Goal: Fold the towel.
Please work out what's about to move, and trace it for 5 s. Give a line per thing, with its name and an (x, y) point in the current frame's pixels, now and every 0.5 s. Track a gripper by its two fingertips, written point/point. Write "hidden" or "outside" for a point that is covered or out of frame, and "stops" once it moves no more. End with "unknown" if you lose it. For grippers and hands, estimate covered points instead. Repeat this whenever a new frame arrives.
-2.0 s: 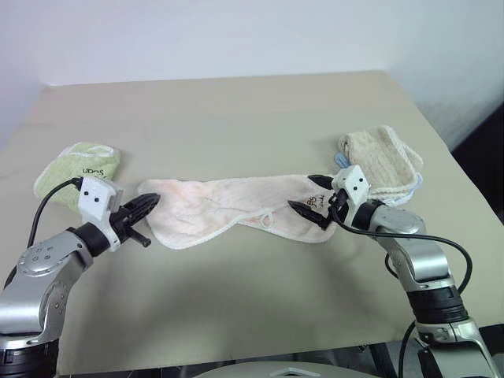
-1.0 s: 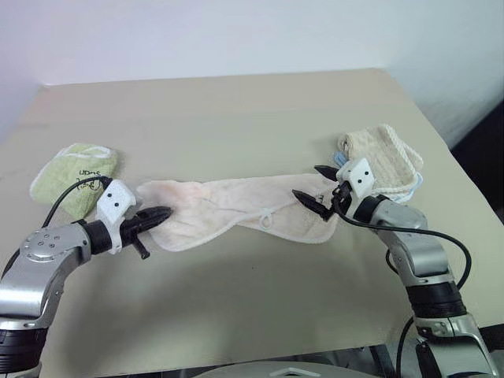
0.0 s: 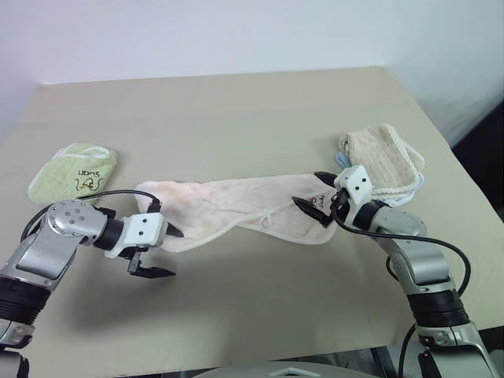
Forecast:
pink towel: (238, 207) (239, 208) (239, 207) (241, 206) (241, 206) (250, 203) (236, 141) (233, 148) (230, 163) (224, 178) (224, 178)
left gripper: (184, 236)/(176, 274) (180, 244)/(178, 254) (172, 241)/(173, 245) (162, 232)/(164, 235) (163, 230)/(165, 235) (160, 191)/(161, 194) (121, 106)/(124, 110) (115, 149)/(118, 152) (124, 150)/(129, 154) (124, 148)/(139, 156) (124, 134)/(146, 149)
right gripper: (313, 173)/(291, 197) (315, 172)/(293, 196) (330, 165)/(310, 193) (340, 165)/(330, 198) (337, 176)/(336, 190) (335, 165)/(335, 169) (353, 123)/(353, 127) (350, 155)/(350, 158) (336, 156)/(336, 160) (327, 154)/(324, 165) (356, 150)/(336, 175)

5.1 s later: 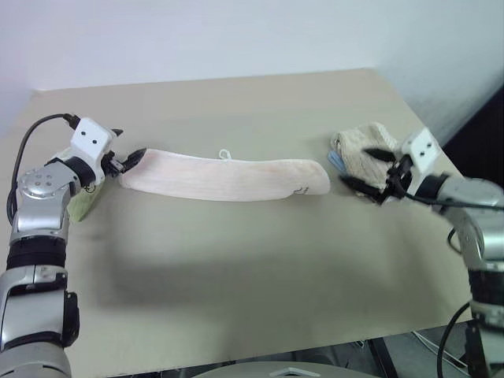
pink towel: (224, 178) (224, 178) (224, 178) (227, 177) (238, 176) (228, 178) (225, 179) (224, 179) (224, 179) (224, 179) (231, 179)
left gripper: (124, 131)/(147, 148) (176, 167)/(190, 190) (182, 177)/(195, 200) (183, 180)/(195, 204) (183, 182)/(195, 205) (184, 181)/(197, 204) (181, 182)/(196, 202) (171, 179)/(186, 189) (163, 190)/(169, 184) (169, 191)/(172, 183) (181, 180)/(185, 173)
right gripper: (362, 150)/(339, 176) (303, 186)/(307, 191) (303, 169)/(315, 192) (314, 173)/(319, 181) (324, 162)/(327, 167) (278, 152)/(277, 158) (258, 150)/(242, 166) (262, 152)/(244, 168) (265, 169)/(257, 178) (273, 143)/(265, 152) (278, 144)/(270, 153)

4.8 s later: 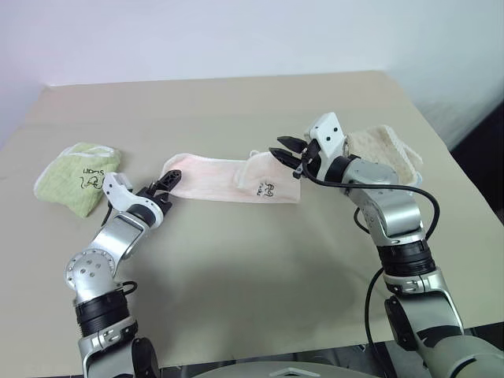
pink towel: (231, 179) (231, 179) (169, 150) (207, 169) (207, 173) (198, 172) (192, 174) (191, 175) (191, 176) (193, 176) (197, 177)
left gripper: (175, 179)/(180, 171) (191, 181)/(194, 176) (131, 125)/(133, 121) (204, 186)/(208, 188) (198, 188)/(209, 200) (172, 176)/(192, 199) (165, 175)/(170, 181) (178, 178)/(180, 181) (163, 142)/(166, 144) (176, 162)/(179, 164) (190, 178)/(192, 176)
right gripper: (276, 139)/(269, 148) (281, 153)/(273, 161) (291, 168)/(283, 177) (291, 169)/(283, 178) (288, 169)/(280, 178) (283, 169)/(276, 177) (238, 157)/(236, 160) (214, 177)/(213, 180) (231, 166)/(230, 169) (252, 162)/(251, 165) (259, 166)/(258, 170)

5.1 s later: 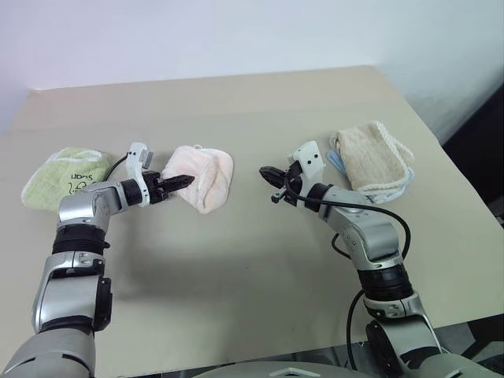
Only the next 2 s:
pink towel: (198, 177) (167, 172) (43, 148) (49, 184) (46, 186)
left gripper: (192, 180)/(194, 177) (157, 177)/(160, 174) (34, 158)/(36, 155) (64, 193)/(66, 189) (30, 217)/(31, 212)
right gripper: (260, 168)/(259, 171) (264, 171)/(263, 174) (270, 171)/(269, 174) (273, 177)/(272, 180) (269, 180)/(269, 183)

